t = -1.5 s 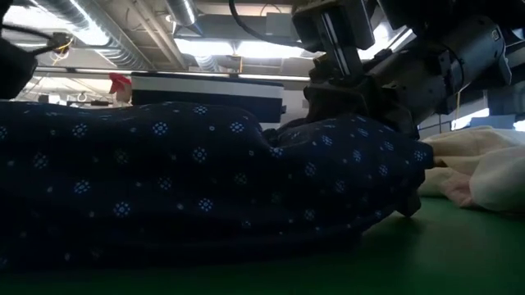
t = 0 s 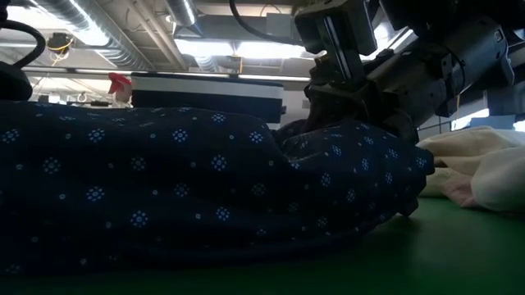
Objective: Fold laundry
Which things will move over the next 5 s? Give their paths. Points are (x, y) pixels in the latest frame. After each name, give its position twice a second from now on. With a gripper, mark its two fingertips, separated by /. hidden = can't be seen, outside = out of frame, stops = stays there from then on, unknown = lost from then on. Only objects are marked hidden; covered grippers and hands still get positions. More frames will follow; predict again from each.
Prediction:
navy patterned garment: (201, 188) (201, 178) (201, 168) (203, 100) (235, 35) (318, 30) (422, 37) (476, 37) (487, 66) (493, 92) (499, 111)
left gripper: (29, 184)/(16, 221) (41, 171)/(30, 202) (53, 157)/(44, 184) (92, 93)/(86, 115) (167, 29)/(162, 47) (250, 15)/(246, 31) (357, 26)/(353, 42) (450, 32)/(448, 47) (487, 49)/(486, 63) (502, 68)/(502, 82) (514, 78)/(513, 100)
right gripper: (281, 152)/(291, 174) (288, 136)/(298, 156) (296, 121)/(305, 138) (309, 53)/(316, 70) outside outside outside outside outside outside outside

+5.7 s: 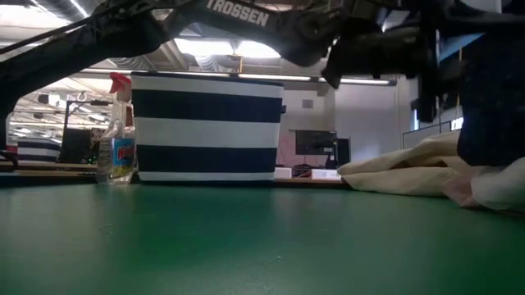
navy patterned garment: (505, 111) (496, 131) (496, 136) (495, 148) (495, 149) (495, 150) (495, 150) (495, 150) (495, 150) (494, 158) (501, 151)
left gripper: (496, 25)/(491, 84) (464, 32)/(449, 61) (473, 14)/(476, 41) (499, 72)/(480, 99) (432, 81)/(418, 100) (365, 91)/(355, 101) (251, 85)/(239, 93) (125, 75)/(108, 82) (123, 76)/(103, 84) (141, 70)/(108, 82) (149, 71)/(110, 81)

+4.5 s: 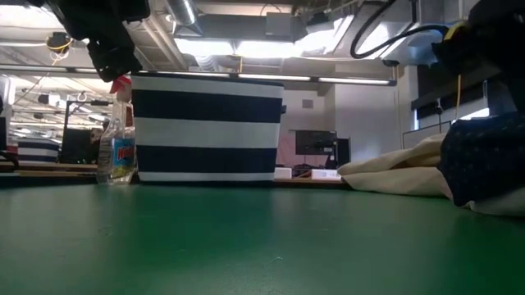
navy patterned garment: (494, 158) (501, 151) (506, 146) (504, 148) (502, 150) (502, 157) stops
left gripper: (141, 70)/(108, 82) (149, 71)/(110, 81) (156, 72)/(112, 81) (156, 72)/(113, 81) (156, 72)/(115, 80) (157, 72)/(115, 80) (157, 67)/(115, 79) (179, 37)/(134, 48) (203, 12)/(154, 14) (221, 39)/(205, 47) (208, 82)/(189, 83)
right gripper: (504, 143)/(521, 152) outside outside outside outside outside outside outside (321, 62)/(326, 70) (327, 75)/(333, 82) (332, 91)/(340, 97)

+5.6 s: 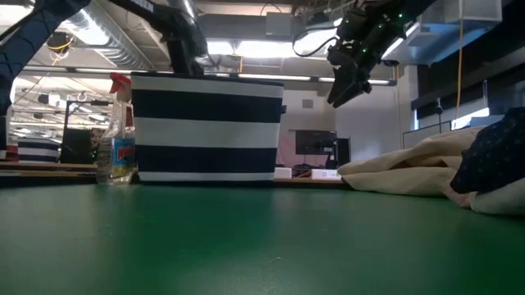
navy and white striped bin: (208, 128) (208, 128) (213, 129) (220, 130) (221, 130) (221, 130) (220, 129) (218, 126) (218, 126) (216, 122) (214, 127)
light blue jeans: hidden hidden hidden (227, 91) (215, 71) (183, 60) (172, 53) (164, 48) (160, 48) (172, 48) (169, 49)
left gripper: (205, 111)/(189, 111) (202, 115)/(190, 115) (207, 109)/(201, 110) (223, 75)/(217, 77) outside outside outside outside outside outside outside
right gripper: (327, 102)/(335, 108) (325, 100)/(332, 107) (325, 100)/(332, 106) (325, 100)/(332, 106) (325, 100)/(332, 106) (325, 100)/(332, 106) (325, 93)/(333, 100) (294, 18)/(305, 33) (211, 78)/(224, 90) (212, 93)/(220, 102) (258, 101)/(268, 111)

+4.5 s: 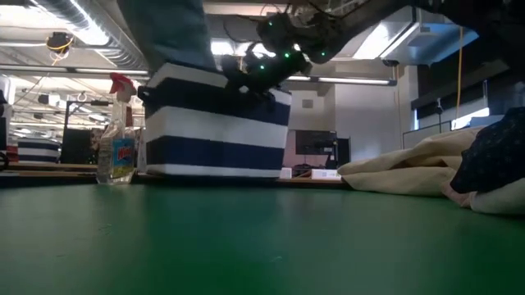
light blue jeans: (172, 48) (169, 49) (160, 49) (154, 49) (156, 49) (142, 67) (129, 85) (115, 102) (126, 127) (135, 147) (135, 147)
left gripper: outside outside outside outside outside outside outside outside outside (200, 27)/(186, 33) (203, 61)/(182, 64)
right gripper: (212, 93)/(220, 102) (258, 101)/(268, 111) (229, 52)/(235, 60) (242, 85)/(247, 88) (248, 87)/(253, 90) stops

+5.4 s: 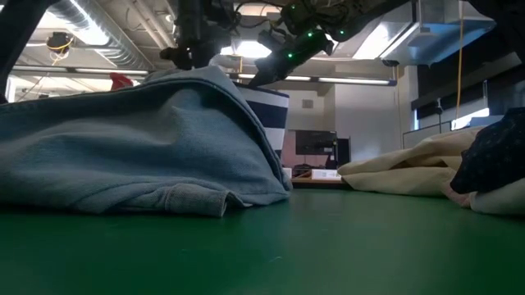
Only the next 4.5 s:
light blue jeans: (135, 147) (138, 143) (142, 134) (146, 131) (155, 134) (160, 138) (160, 144) (160, 149) stops
left gripper: (205, 88)/(179, 88) outside outside outside outside outside outside (133, 51)/(124, 53) (141, 73)/(134, 76) (141, 91)/(131, 94)
right gripper: (248, 85)/(253, 88) (248, 85)/(253, 88) (248, 85)/(253, 88) (243, 43)/(250, 48) outside outside outside (353, 83)/(358, 88) (325, 105)/(332, 111) (241, 157)/(243, 188)

